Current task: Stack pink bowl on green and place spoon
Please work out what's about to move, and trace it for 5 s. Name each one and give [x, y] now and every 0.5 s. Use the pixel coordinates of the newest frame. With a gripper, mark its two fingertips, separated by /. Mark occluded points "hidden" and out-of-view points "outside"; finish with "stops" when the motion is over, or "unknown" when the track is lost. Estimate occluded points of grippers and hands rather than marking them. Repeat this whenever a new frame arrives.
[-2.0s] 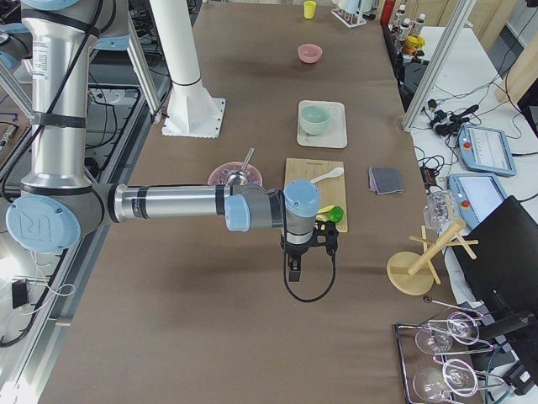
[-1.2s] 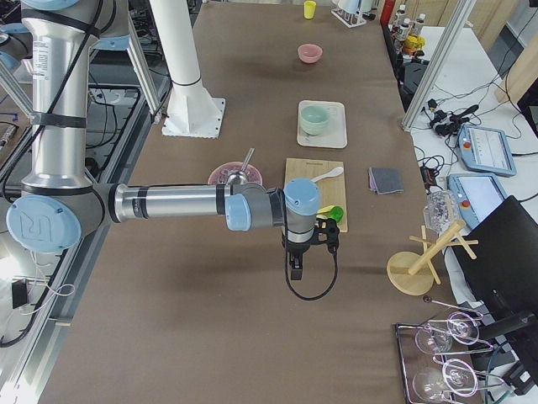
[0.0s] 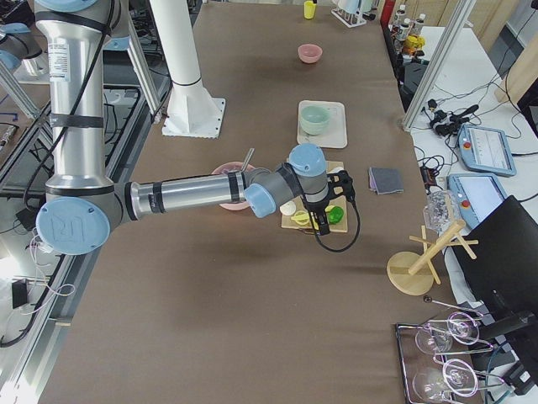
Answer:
small pink bowl: [310, 53] [310, 53] [310, 53] [311, 54] [311, 54] [312, 58] [312, 65] [312, 73] [313, 86] [314, 102] [315, 111]
robot's left gripper: outside/[314, 3] [317, 22]/[313, 28] [317, 37]/[313, 44] [315, 44]/[312, 48] [313, 47]/[312, 49] [313, 48]/[313, 48] [317, 48]/[317, 48] [312, 61]/[312, 61] [304, 81]/[305, 82] [307, 97]/[307, 97] [310, 103]/[310, 103]
robot's right gripper: [316, 206]/[324, 231] [316, 191]/[321, 213] stops

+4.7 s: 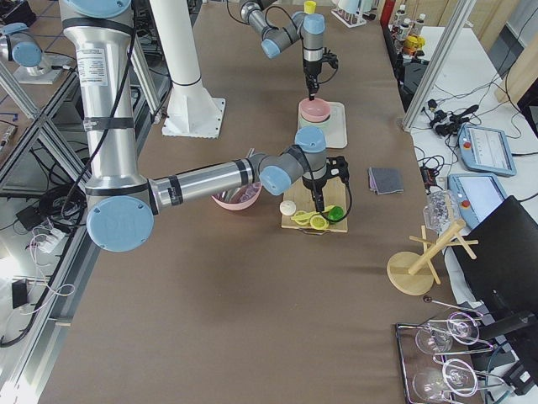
robot's left gripper: [309, 100]/[309, 101] [310, 104]/[310, 104] [310, 106]/[310, 106] [310, 106]/[311, 107] [310, 95]/[313, 102] [312, 59]/[310, 66] [316, 24]/[311, 29] [315, 8]/[309, 13] stops
robot's right gripper: [315, 189]/[319, 210] [314, 189]/[319, 210] [314, 189]/[319, 210] [314, 189]/[319, 210] [315, 188]/[320, 209] [315, 180]/[322, 200] [310, 174]/[319, 191] [312, 167]/[322, 182] [315, 172]/[323, 184] [316, 176]/[322, 184] [316, 177]/[321, 184]

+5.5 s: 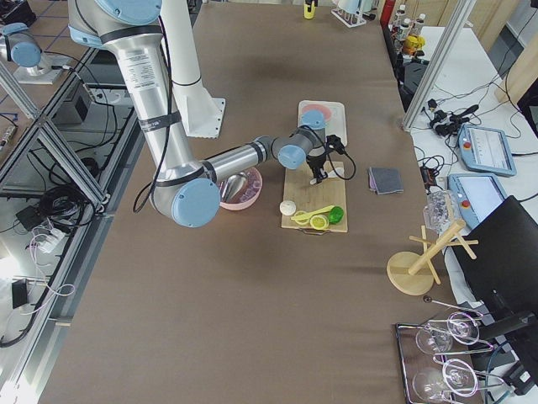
white spoon: [328, 175] [333, 156] [339, 138] [333, 119] [323, 110] [316, 111] [309, 112] stops
robot's left gripper: [314, 7]/[308, 12] [314, 7]/[308, 12] [314, 7]/[308, 12] [314, 7]/[307, 12] [313, 7]/[307, 12] [313, 7]/[307, 12] [313, 7]/[307, 12] [306, 1]/[303, 6] outside outside outside
robot's right gripper: [316, 178]/[320, 183] [319, 175]/[321, 178] [327, 150]/[328, 153] [322, 115]/[322, 118] [311, 106]/[310, 109] [303, 110]/[302, 112] [305, 106]/[304, 114] [321, 109]/[321, 120] [338, 122]/[340, 135] [351, 154]/[356, 172] [339, 213]/[346, 237]

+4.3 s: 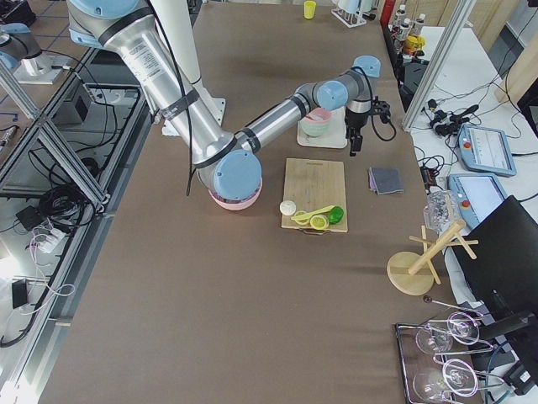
robot's right gripper: [348, 140]/[352, 156] [348, 189]/[355, 212] [310, 243]/[314, 271] [280, 257]/[281, 286] stops

